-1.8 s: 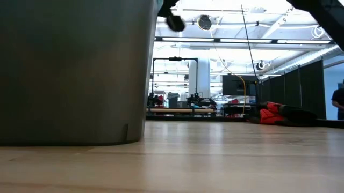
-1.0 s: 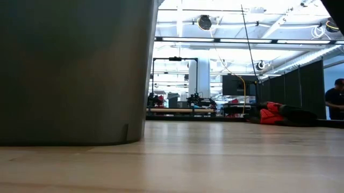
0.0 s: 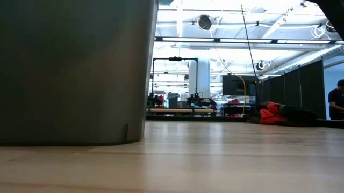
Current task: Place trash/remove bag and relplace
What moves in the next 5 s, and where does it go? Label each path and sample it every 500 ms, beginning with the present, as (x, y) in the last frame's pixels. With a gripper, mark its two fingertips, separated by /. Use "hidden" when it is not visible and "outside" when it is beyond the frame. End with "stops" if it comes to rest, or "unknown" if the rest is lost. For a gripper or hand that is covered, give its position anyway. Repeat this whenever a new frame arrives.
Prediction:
dark gray trash bin: (71, 65) (71, 65) (71, 65) (71, 65) (71, 65) (71, 65) (71, 65) (79, 65) (89, 65) (99, 65) (147, 64)
pale translucent trash bag: (162, 1) (163, 4) (163, 8) hidden (161, 4) (160, 2) (159, 2) hidden hidden hidden (102, 10)
robot's right gripper: outside outside outside outside outside outside (142, 9)/(142, 9) outside outside (89, 2)/(89, 2) (145, 34)/(145, 34)

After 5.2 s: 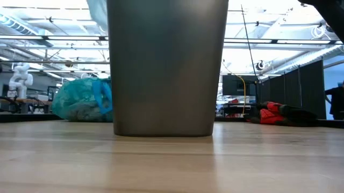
robot's right gripper: (154, 32)/(154, 32) outside (149, 13)/(149, 13) (162, 43)/(162, 43) (164, 24)/(164, 24) outside outside outside outside outside outside

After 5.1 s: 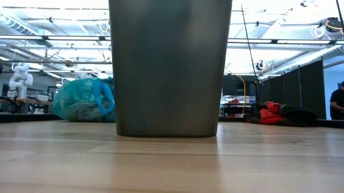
pale translucent trash bag: hidden hidden hidden hidden (233, 2) (233, 2) (233, 2) (236, 6) (234, 2) (243, 2) (240, 2)
robot's left gripper: outside outside outside outside outside outside (119, 19)/(120, 18) outside (150, 17)/(150, 17) outside outside
robot's right gripper: outside outside outside (191, 12)/(191, 12) outside outside outside outside outside outside outside

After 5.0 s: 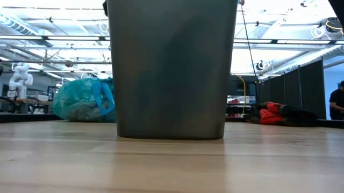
dark gray trash bin: (171, 64) (171, 64) (171, 64) (171, 64) (171, 64) (171, 64) (171, 64) (171, 64) (171, 64) (164, 65) (165, 65)
robot's left gripper: outside outside outside outside outside outside outside outside (139, 17)/(139, 17) (137, 20)/(137, 20) (128, 26)/(128, 26)
robot's right gripper: outside (174, 29)/(174, 29) outside outside (206, 18)/(207, 19) (198, 6)/(198, 6) (195, 4)/(195, 4) (208, 4)/(208, 4) (215, 22)/(215, 22) (214, 30)/(214, 30) (220, 32)/(220, 32)

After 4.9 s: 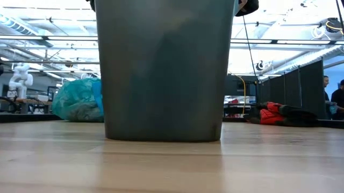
pale translucent trash bag: (238, 5) (239, 5) (241, 4) (160, 3) (95, 3) (94, 5) (93, 6) (95, 1) hidden hidden hidden
robot's left gripper: (130, 22)/(130, 22) (119, 36)/(119, 34) (126, 15)/(122, 0) (113, 29)/(110, 20) outside outside outside outside outside outside outside
robot's right gripper: (220, 31)/(220, 31) (220, 33)/(220, 33) (216, 32)/(223, 36) (216, 20)/(226, 27) outside outside outside outside outside outside outside

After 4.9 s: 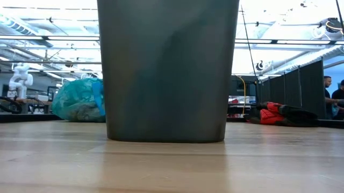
pale translucent trash bag: hidden hidden hidden (84, 2) (66, 3) (63, 3) (63, 2) (65, 4) (72, 6) (78, 8) (85, 8)
robot's left gripper: outside outside outside outside outside outside outside outside outside (147, 3)/(147, 3) (141, 10)/(141, 10)
robot's right gripper: outside outside outside outside outside outside outside outside outside (202, 6)/(202, 6) (206, 22)/(206, 22)

